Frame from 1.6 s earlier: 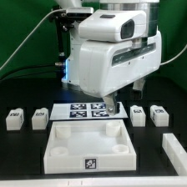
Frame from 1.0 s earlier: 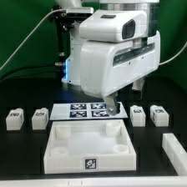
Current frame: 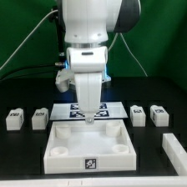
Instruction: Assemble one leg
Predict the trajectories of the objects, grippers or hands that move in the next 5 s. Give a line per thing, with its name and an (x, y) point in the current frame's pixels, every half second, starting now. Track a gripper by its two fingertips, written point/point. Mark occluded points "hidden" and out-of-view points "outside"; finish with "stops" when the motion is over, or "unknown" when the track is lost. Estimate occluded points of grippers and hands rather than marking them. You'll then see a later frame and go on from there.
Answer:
white square tabletop: (90, 147) (89, 148) (89, 149) (90, 150) (96, 152) (118, 157) (128, 159) (129, 159) stops
gripper: (90, 120)/(89, 108) (89, 136)/(89, 122) (89, 130)/(89, 128) (89, 129)/(89, 128) (95, 130)/(95, 129) (120, 137)/(120, 136) (125, 139)/(124, 137) (125, 143)/(123, 133) (125, 146)/(122, 131) (125, 141)/(124, 127) (147, 117)/(160, 108)

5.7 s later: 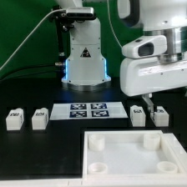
white table leg with tags: (160, 116) (160, 116) (160, 116) (160, 116) (160, 116) (160, 116) (160, 116) (160, 116) (161, 95) (163, 83) (166, 89)
gripper: (156, 111)/(184, 106) (156, 110)/(182, 105) (152, 109)/(178, 107) (152, 110)/(178, 108) (152, 114)/(177, 112) (151, 117)/(176, 115) (158, 116)/(169, 116) (158, 116)/(169, 116) (159, 97)/(171, 95) (156, 82)/(169, 80) (162, 83)/(178, 81)

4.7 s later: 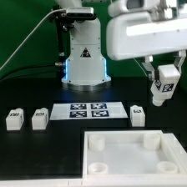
white table leg with tags: (165, 84) (167, 92) (165, 105) (165, 120) (168, 139) (168, 142) (168, 145) (168, 146) stops
gripper: (158, 80)/(172, 78) (158, 84)/(174, 81) (148, 87)/(165, 85) (159, 113)/(177, 110) (158, 129)/(176, 126) (158, 138)/(175, 135) (158, 140)/(175, 137) (148, 143)/(185, 136) (147, 143)/(185, 136) (150, 138)/outside (151, 135)/outside

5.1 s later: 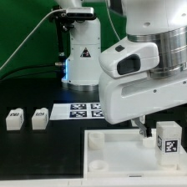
white table leg with tags: (168, 146) (168, 146) (168, 146) (168, 147) (167, 148) (167, 149) (168, 149) (169, 150) (169, 150) (168, 150) (168, 150)
gripper: (151, 135)/outside (150, 135)/outside (151, 141)/outside (160, 139)/(179, 135) (158, 141)/(178, 141) (160, 138)/(174, 143) (163, 138)/(173, 145) (154, 137)/outside (150, 148)/outside (160, 147)/(180, 145) (158, 146)/(174, 149)

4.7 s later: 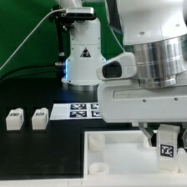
gripper: (160, 146)/(179, 146) (161, 144)/(172, 150) (162, 143)/(176, 150) (153, 140)/outside (149, 149)/outside (161, 145)/(180, 143) (154, 143)/(171, 147) (162, 138)/(169, 145) (156, 137)/(178, 150) (151, 140)/outside (149, 145)/outside

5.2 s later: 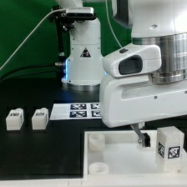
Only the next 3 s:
white square tabletop: (130, 159) (130, 159) (129, 159) (130, 159) (129, 158) (124, 159) (123, 159)
white table leg with tags: (170, 151) (169, 151) (167, 151) (168, 151) (169, 151) (162, 151) (161, 151)
gripper: (149, 146)/outside (160, 143)/(178, 140) (158, 141)/(175, 145) (163, 138)/(174, 145) (171, 138)/(171, 147) (172, 136)/(169, 149) (179, 123)/(176, 140)

